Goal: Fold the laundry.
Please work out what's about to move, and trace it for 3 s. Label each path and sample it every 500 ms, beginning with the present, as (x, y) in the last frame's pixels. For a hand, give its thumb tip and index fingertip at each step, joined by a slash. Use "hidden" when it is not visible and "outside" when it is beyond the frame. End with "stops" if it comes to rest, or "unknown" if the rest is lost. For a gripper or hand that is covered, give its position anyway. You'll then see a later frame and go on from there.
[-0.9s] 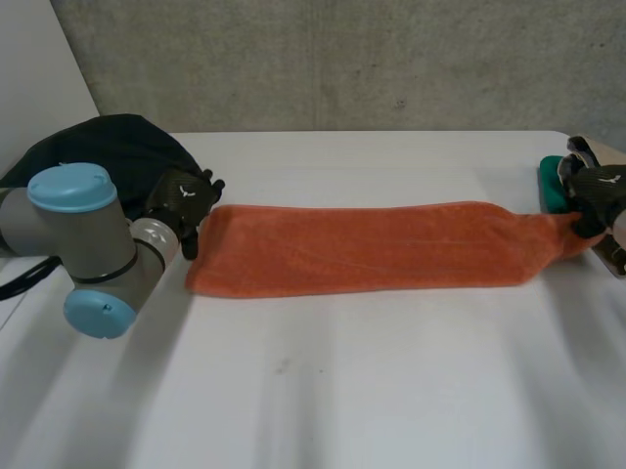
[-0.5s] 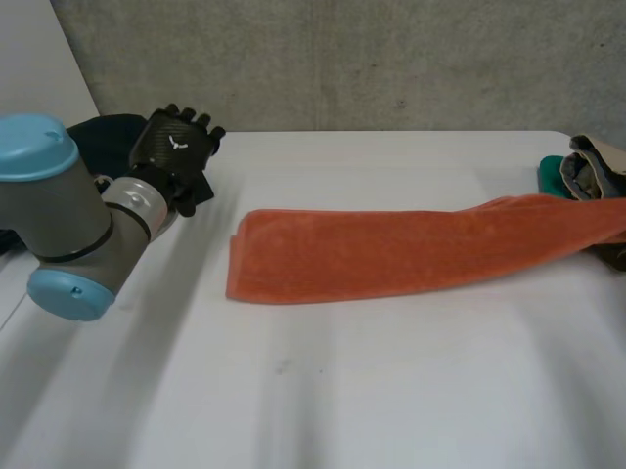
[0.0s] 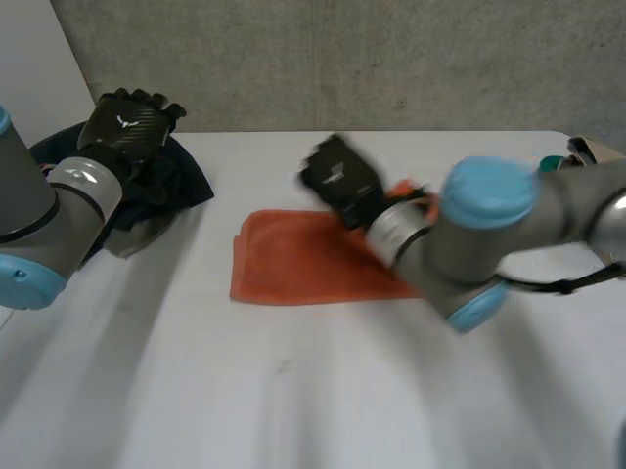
orange towel: (337, 253) (337, 255) (336, 256) (333, 255) (331, 255) (354, 264) (336, 272)
left robot hand: (143, 182)/(181, 111) (205, 192)/(235, 109) (244, 206)/(271, 121) (268, 222)/(296, 144) (292, 239)/(321, 167) (247, 247)/(274, 176) (224, 223)/(246, 145)
right robot hand: (346, 223)/(305, 181) (371, 222)/(344, 148) (392, 236)/(371, 159) (410, 260)/(391, 200) (428, 284)/(410, 240) (448, 252)/(435, 210) (367, 260)/(319, 190)

